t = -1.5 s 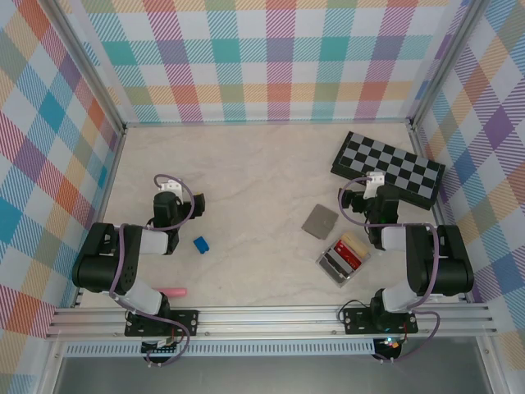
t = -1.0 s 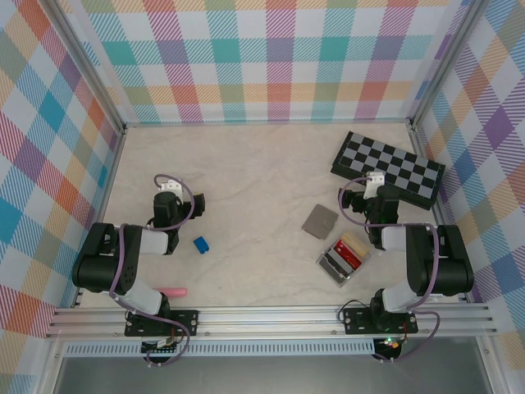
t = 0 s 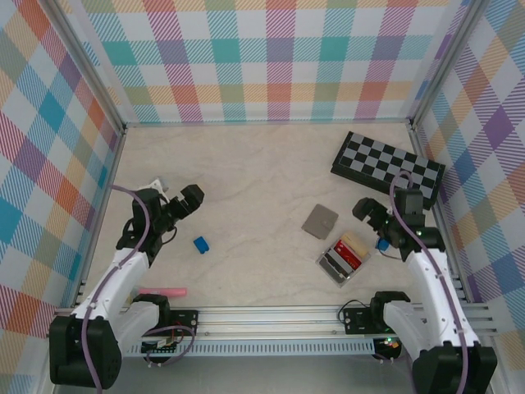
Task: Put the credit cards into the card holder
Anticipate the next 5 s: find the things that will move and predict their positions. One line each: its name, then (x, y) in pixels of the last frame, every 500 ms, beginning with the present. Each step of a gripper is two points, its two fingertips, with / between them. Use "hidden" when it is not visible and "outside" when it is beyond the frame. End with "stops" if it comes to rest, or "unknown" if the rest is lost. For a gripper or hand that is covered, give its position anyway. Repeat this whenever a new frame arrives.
grey card holder wallet: (320, 222) (320, 222) (320, 222) (277, 238) (266, 245) stops
clear box of cards: (344, 259) (344, 259) (344, 259) (344, 259) (344, 259) (344, 259) (331, 252) (309, 241) (305, 237) (301, 228) (297, 216)
orange credit card: (355, 245) (355, 245) (355, 245) (355, 245) (355, 245) hidden hidden hidden (307, 219) (305, 213) (302, 202)
robot's left gripper: (180, 203)/(199, 190) (229, 218)/(250, 212) (222, 216)/(244, 209) (205, 212)/(230, 204) (216, 220)/(239, 212) (232, 220)/(255, 213) (240, 221)/(263, 215) (241, 224)/(264, 217) (237, 223)/(261, 214) (234, 222)/(258, 213) (231, 224)/(254, 214)
robot's right gripper: (359, 208)/(383, 226) (344, 218)/(363, 231) (306, 211)/(324, 216) (262, 230)/(278, 232) (297, 209)/(326, 217) (348, 247)/(374, 267) (323, 243)/(346, 263) (298, 222)/(320, 241) (291, 253)/(317, 265) (294, 251)/(316, 255) (286, 226)/(306, 229)

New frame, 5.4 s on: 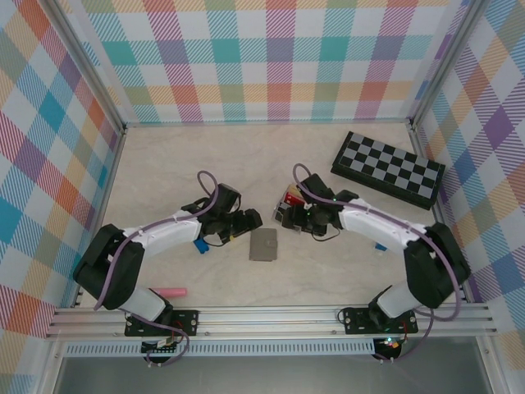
grey card holder wallet: (263, 245) (267, 249) (270, 253) (273, 255) (274, 255) (274, 255) (276, 254) (281, 252) (282, 253) (279, 255) (277, 256)
robot's left gripper: (239, 234)/(259, 225) (242, 242)/(257, 235) (243, 248)/(256, 241) (254, 251)/(264, 246) (260, 253)/(269, 249) (261, 252)/(271, 248) (269, 250)/(271, 249) (273, 246)/(273, 246) (271, 248)/(271, 248) (268, 251)/(268, 251) (261, 253)/(266, 252)
robot's right gripper: (287, 224)/(305, 228) (271, 242)/(278, 244) (270, 251)/(276, 253) (277, 256)/(283, 258) (281, 257)/(286, 259) (282, 257)/(286, 259) (286, 255)/(293, 257) (283, 249)/(295, 251) (286, 251)/(292, 252) (301, 255)/(309, 256) (297, 256)/(303, 256)

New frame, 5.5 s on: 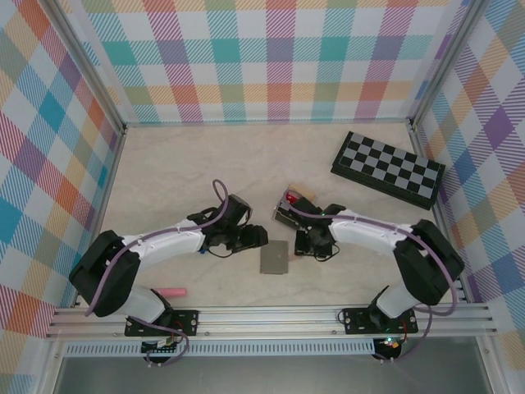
robot's left gripper: (251, 245)/(265, 242) (258, 235)/(272, 230) (263, 231)/(275, 226) (266, 226)/(278, 219) (272, 220)/(279, 215) stops
robot's right gripper: (302, 252)/(313, 253) (310, 175)/(331, 185) (295, 185)/(313, 195) (295, 196)/(311, 209) (301, 196)/(318, 204) (299, 196)/(318, 193) (300, 198)/(318, 193) (303, 195)/(318, 190) (304, 194)/(311, 191) (306, 190)/(309, 189) (308, 185)/(308, 185)

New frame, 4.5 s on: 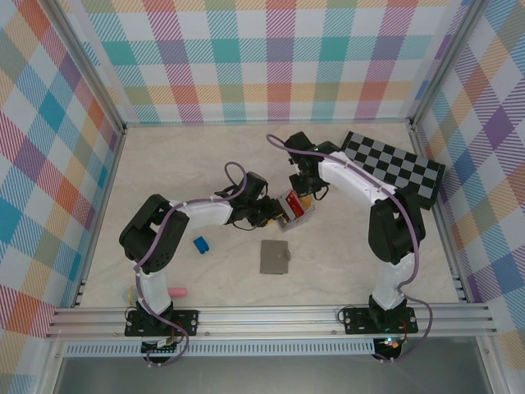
grey card holder wallet: (274, 257) (274, 257) (274, 257) (274, 257) (284, 257) (288, 258) (288, 258) (288, 258) (287, 258) (285, 258) (279, 258)
orange credit card: (304, 197) (304, 195) (286, 235) (293, 254) (306, 255) (312, 257) stops
robot's left gripper: (274, 218)/(280, 213) (273, 218)/(280, 213) (245, 227)/(255, 220) (239, 240)/(253, 233) (259, 244)/(278, 241) (273, 247)/(297, 247) (278, 249)/(304, 252) (277, 249)/(303, 252) (279, 249)/(296, 252) (271, 243)/(290, 245) (255, 246)/(262, 246)
robot's right gripper: (306, 190)/(308, 189) (308, 186)/(308, 186) (288, 228)/(288, 228) (295, 249)/(295, 249) (309, 252)/(309, 252) (316, 254)/(316, 254) (319, 257)/(319, 257) stops

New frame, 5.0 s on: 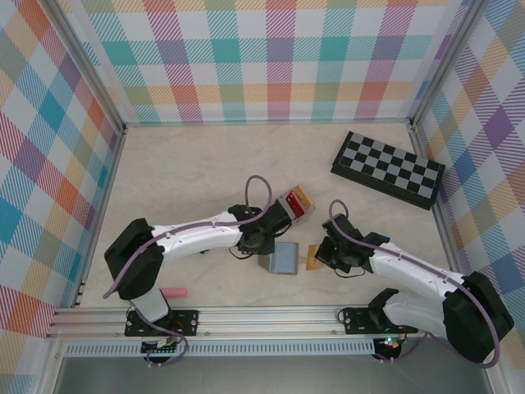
orange credit card: (315, 257) (308, 245) (305, 245) (305, 246) (305, 247) (304, 249) (288, 250) (279, 251) (281, 252) (300, 249) (290, 252)
robot's left gripper: (255, 246)/(262, 246) (253, 248)/(253, 248) (256, 246)/(256, 246) (257, 246)/(257, 246) (258, 245)/(258, 245) (258, 245)/(258, 245) (258, 247)/(258, 247) (249, 252)/(255, 251) stops
robot's right gripper: (322, 257)/(322, 257) (310, 243)/(310, 243) (308, 244)/(308, 244) (305, 242)/(305, 242) (306, 244)/(306, 244) (302, 247)/(302, 247) (286, 242)/(286, 242) (283, 249)/(283, 249) (285, 249)/(285, 249) (302, 247)/(302, 247) (289, 243)/(289, 243)

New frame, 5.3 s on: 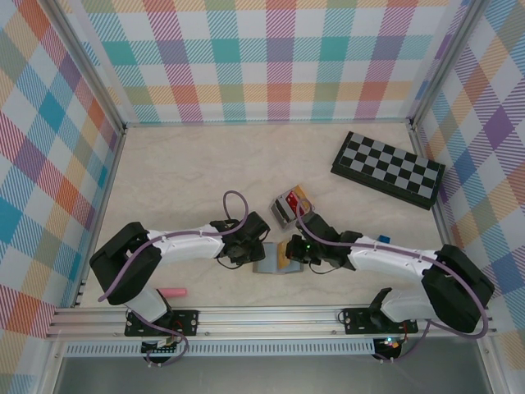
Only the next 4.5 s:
orange credit card: (284, 254) (282, 255) (279, 256) (277, 256) (278, 255) (276, 255) (274, 256) (269, 257) (263, 257) (260, 257)
robot's right gripper: (287, 252)/(287, 252) (286, 254)/(286, 254) (283, 254)/(283, 254) (284, 256)/(284, 256) (286, 254)/(286, 254) (283, 256)/(283, 256) (282, 258)/(282, 258) (274, 257)/(274, 257) (268, 257)/(269, 257) (266, 258)/(268, 259)

